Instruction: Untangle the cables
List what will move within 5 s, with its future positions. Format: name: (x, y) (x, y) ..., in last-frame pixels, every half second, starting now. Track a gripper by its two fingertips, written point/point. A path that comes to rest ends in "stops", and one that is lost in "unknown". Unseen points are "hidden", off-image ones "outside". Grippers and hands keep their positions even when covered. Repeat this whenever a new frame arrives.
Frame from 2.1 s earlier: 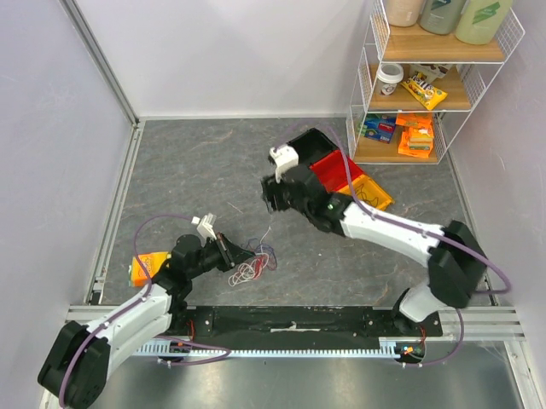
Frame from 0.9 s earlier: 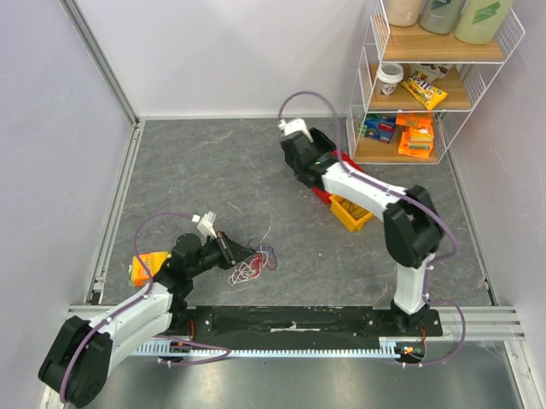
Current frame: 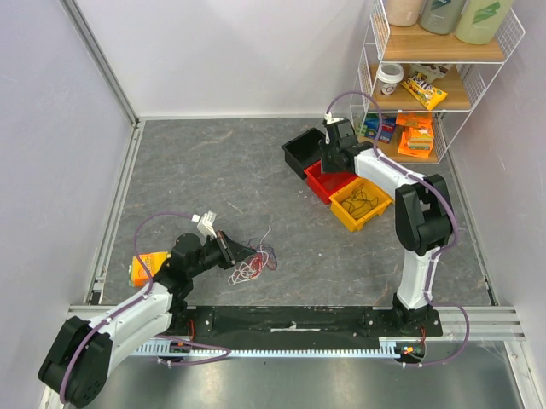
robot's right gripper: (323, 168)/(331, 168) (323, 159)/(337, 157) (295, 168)/(309, 163) (293, 171)/(301, 167) (297, 167)/(297, 167) (329, 163)/(329, 163) (329, 176)/(329, 176) (323, 174)/(328, 174) (328, 160)/(342, 159) (293, 200)/(307, 194) (294, 183)/(309, 180)

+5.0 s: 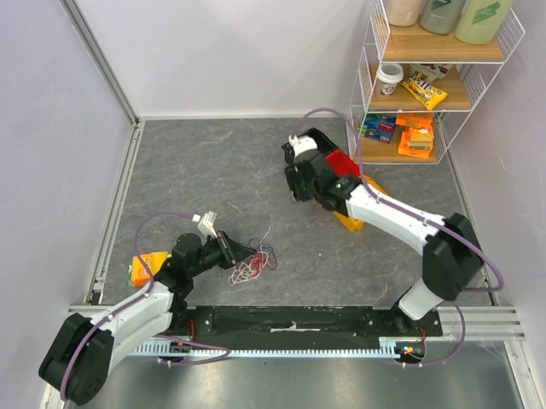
robot's right gripper: (291, 188)/(307, 184) (306, 165)/(317, 167) (310, 168)/(311, 168) (324, 167)/(324, 167) (343, 165)/(343, 165) (330, 172)/(330, 172) (328, 169)/(333, 167) (326, 167)/(332, 165) (319, 166)/(330, 167) (315, 163)/(325, 164) (316, 163)/(323, 164)

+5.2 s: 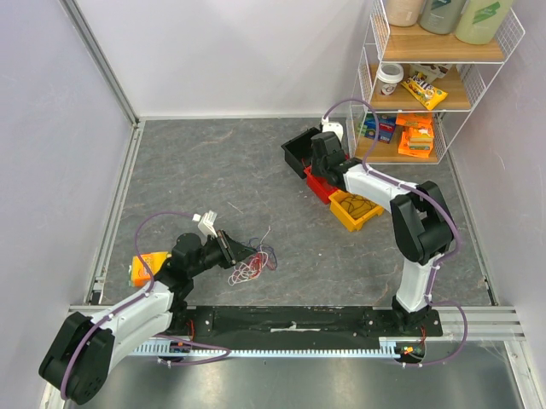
red cable: (253, 267) (253, 267) (253, 267) (253, 267) (253, 267) (253, 267) (254, 264) (261, 257) (269, 250) (271, 246) (261, 239)
white cable: (247, 270) (247, 270) (247, 270) (247, 270) (247, 270) (247, 270) (249, 268) (258, 262) (267, 257) (273, 250) (274, 241)
white cable: (255, 259) (255, 259) (255, 259) (255, 259) (255, 259) (255, 259) (257, 257) (263, 252) (270, 246) (275, 241) (288, 232)
purple cable: (264, 254) (264, 254) (264, 254) (264, 254) (264, 254) (264, 254) (265, 253) (266, 246) (268, 239) (270, 237) (274, 239)
robot's left gripper: (255, 251)/(256, 250) (255, 251)/(256, 250) (256, 253)/(257, 252) (257, 254)/(258, 253) (257, 253)/(258, 253) (256, 254)/(259, 252) (256, 250)/(257, 249) (252, 250)/(255, 249) (249, 251)/(257, 248) (258, 257)/(267, 253) (257, 240)/(257, 240)
robot's right gripper: (316, 165)/(322, 166) (327, 170)/(327, 170) (338, 172)/(338, 172) (329, 174)/(331, 172) (328, 151)/(338, 144) (319, 161)/(334, 154) (271, 255)/(287, 243) (265, 252)/(272, 247) (277, 238)/(277, 238) (282, 236)/(282, 236) (311, 201)/(311, 201)

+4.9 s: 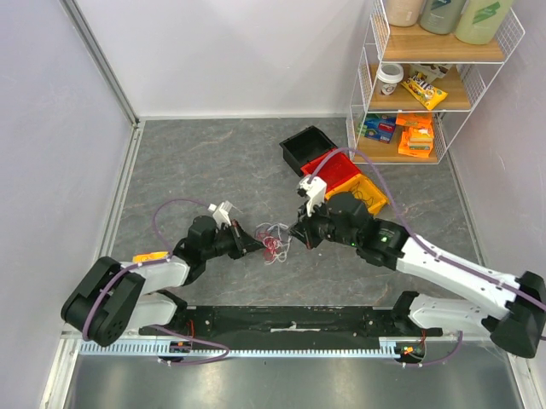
red cable: (270, 245) (239, 224) (207, 212) (193, 210) (209, 194) (258, 226) (258, 239) (256, 245) (265, 234) (300, 191) (323, 174)
white cable: (275, 245) (273, 230) (253, 225) (206, 245) (186, 239) (186, 239) hidden hidden hidden hidden (186, 239)
white cable: (278, 238) (312, 219) (327, 214) (309, 234) (296, 255) (305, 266) stops
purple cable: (271, 238) (281, 241) (285, 243) (283, 246) stops
robot's left gripper: (265, 246)/(265, 246) (225, 224)/(225, 224) (175, 203)/(175, 203) (166, 191)/(166, 191) (196, 176)/(196, 176) (249, 217)/(249, 217) (252, 226)/(252, 226) (251, 228)/(251, 228) (218, 219)/(232, 222) (233, 248)/(249, 245) (240, 251)/(254, 250)
robot's right gripper: (288, 230)/(288, 230) (379, 175)/(379, 175) (406, 184)/(406, 184) (336, 210)/(336, 210) (287, 250)/(294, 244) (274, 240)/(291, 217) (259, 235)/(274, 206) (256, 242)/(259, 234) (264, 211)/(264, 211) (309, 121)/(309, 121) (337, 144)/(337, 144)

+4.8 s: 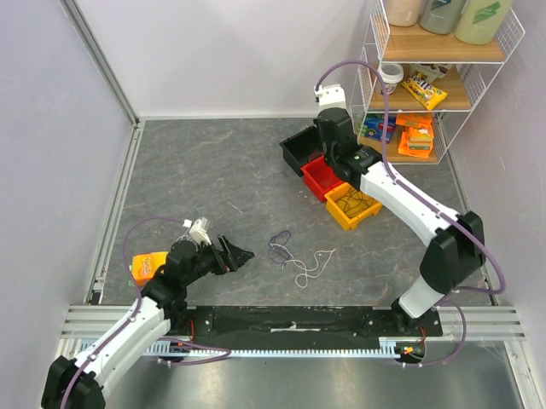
red cable: (320, 167) (325, 177) stops
white cable: (186, 239) (186, 239) (186, 239) (186, 239) hidden (186, 239) (188, 239) (217, 235) (242, 229) (245, 230) (246, 232)
robot's left gripper: (238, 256)/(253, 254) (241, 251)/(255, 249) (241, 251)/(255, 249) (240, 251)/(255, 249) (199, 230)/(223, 216) (187, 240)/(199, 229) (197, 232)/(200, 230) (216, 226)/(216, 226) (244, 219)/(244, 219) (245, 223)/(245, 223) (246, 224)/(246, 224)
robot's right gripper: (334, 127)/(334, 127) (325, 160)/(325, 160) (317, 166)/(333, 163) (302, 173)/(323, 167) (278, 238)/(294, 227) (284, 233)/(300, 221) (285, 234)/(301, 222) (283, 236)/(299, 223) (269, 240)/(278, 227) (252, 231)/(257, 222) (249, 230)/(249, 229)

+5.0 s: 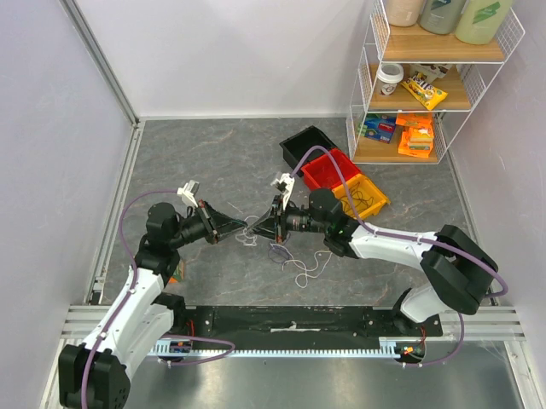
white cable: (247, 233) (259, 221) (263, 223) (260, 221) (268, 219) (267, 215) (262, 208) (223, 223) (231, 230) (224, 219) (231, 214)
robot's left gripper: (246, 224)/(246, 224) (235, 226)/(241, 224) (246, 232)/(254, 231) (252, 228)/(252, 228) (236, 224)/(236, 224) (197, 226)/(197, 226) (177, 234)/(177, 234) (143, 233)/(143, 233) (200, 209)/(200, 209) (223, 196)/(223, 196) (222, 185)/(222, 185)
robot's right gripper: (249, 230)/(249, 230) (259, 216)/(259, 216) (260, 222)/(260, 222) (261, 225)/(261, 225) (277, 217)/(277, 217) (319, 198)/(319, 198) (337, 182)/(337, 182) (352, 195)/(352, 195) (296, 222)/(306, 212) (250, 224)/(260, 205) (236, 214)/(248, 202)

